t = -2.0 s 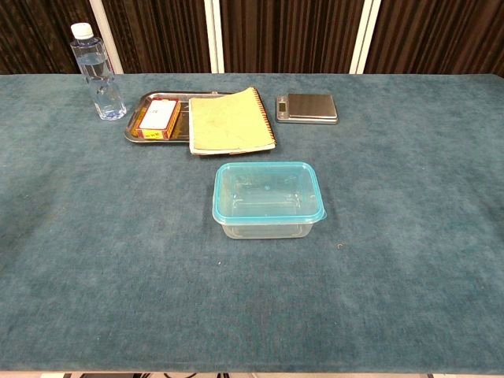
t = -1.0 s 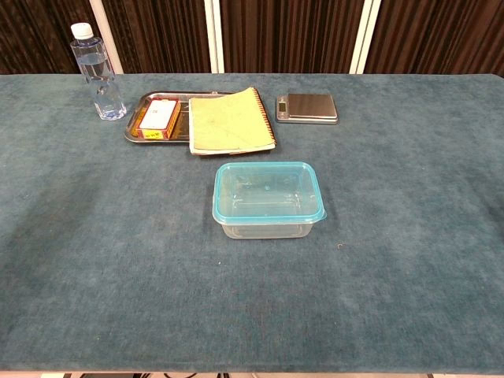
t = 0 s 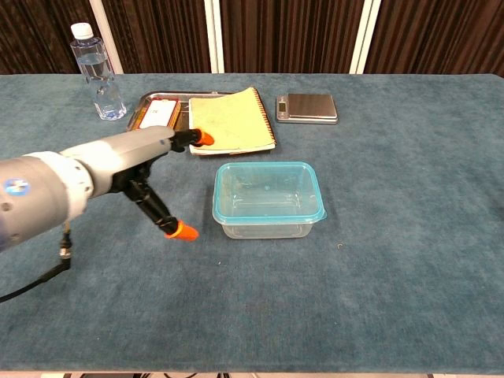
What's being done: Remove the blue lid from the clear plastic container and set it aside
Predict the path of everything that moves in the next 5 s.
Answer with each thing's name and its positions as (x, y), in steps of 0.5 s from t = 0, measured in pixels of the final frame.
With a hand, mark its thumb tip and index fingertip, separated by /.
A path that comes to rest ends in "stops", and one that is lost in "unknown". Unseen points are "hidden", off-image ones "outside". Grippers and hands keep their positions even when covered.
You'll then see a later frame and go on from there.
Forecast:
blue plastic lid: (268, 191) (268, 191) (273, 190) (278, 182) (283, 179) (289, 186) (301, 212) (309, 219) stops
clear plastic container: (268, 202) (268, 202) (273, 201) (278, 192) (281, 189) (288, 196) (300, 221) (307, 228) stops
left robot hand: (197, 235)/(213, 142) (228, 234)/(238, 148) (266, 235)/(271, 151) (273, 225)/(288, 147) (269, 219)/(301, 144) (276, 226)/(308, 152) (285, 252)/(322, 176) (293, 259)/(329, 182) stops
right robot hand: outside outside outside outside outside (466, 256)/(440, 146) (415, 281)/(394, 172) (380, 280)/(372, 174) (359, 268)/(358, 164) (347, 269)/(350, 166) (344, 262)/(349, 158)

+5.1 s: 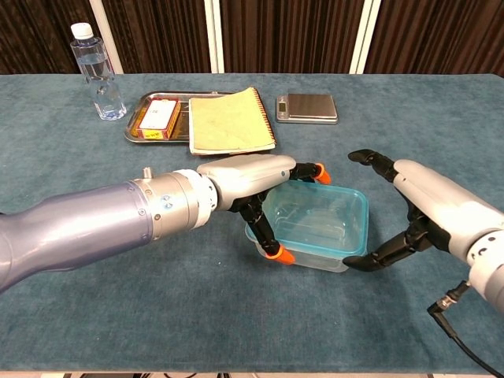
blue plastic lid: (310, 216) (310, 213) (313, 212) (313, 210) (314, 207) (317, 203) (321, 199) (323, 191) (320, 195) (320, 189) (323, 182)
clear plastic container: (308, 227) (309, 226) (311, 225) (311, 224) (313, 227) (319, 232) (321, 223) (321, 217) (317, 225) stops
left robot hand: (294, 261)/(329, 182) (294, 261)/(330, 180) (297, 261)/(332, 181) (298, 263)/(332, 182) (298, 265)/(333, 183) (301, 267)/(337, 186) (302, 260)/(339, 174) (298, 255)/(338, 160) (293, 261)/(339, 166) (292, 256)/(342, 166) (290, 247)/(340, 161)
right robot hand: (343, 261)/(349, 156) (346, 254)/(354, 148) (348, 247)/(359, 143) (349, 241)/(362, 138) (347, 221)/(366, 123) (347, 195)/(375, 105) (361, 209)/(380, 124) (359, 210)/(362, 150) (350, 210)/(354, 157) (349, 206)/(350, 168) (360, 192)/(356, 170)

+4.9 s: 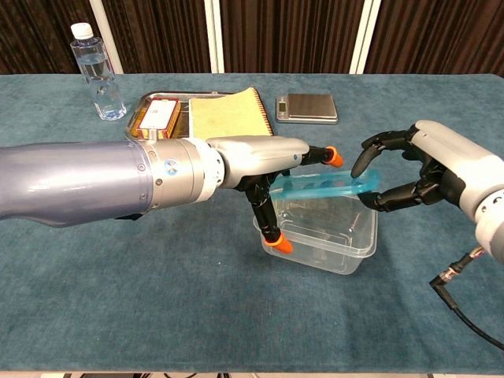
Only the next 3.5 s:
blue plastic lid: (322, 185) (328, 170) (328, 171) (335, 172) (363, 147) (409, 163) (422, 179) (419, 183)
clear plastic container: (317, 228) (318, 229) (318, 235) (295, 278) (298, 273) stops
left robot hand: (291, 250)/(341, 165) (285, 235)/(336, 146) (289, 200)/(339, 106) (280, 171)/(327, 74) (247, 146)/(291, 48) (177, 117)/(222, 13) (87, 112)/(132, 3) (32, 117)/(73, 5)
right robot hand: (358, 195)/(354, 175) (365, 180)/(366, 150) (367, 172)/(361, 168) (368, 155)/(361, 154) (382, 119)/(375, 118) (430, 134)/(423, 114) (464, 150)/(455, 95) (477, 155)/(469, 92)

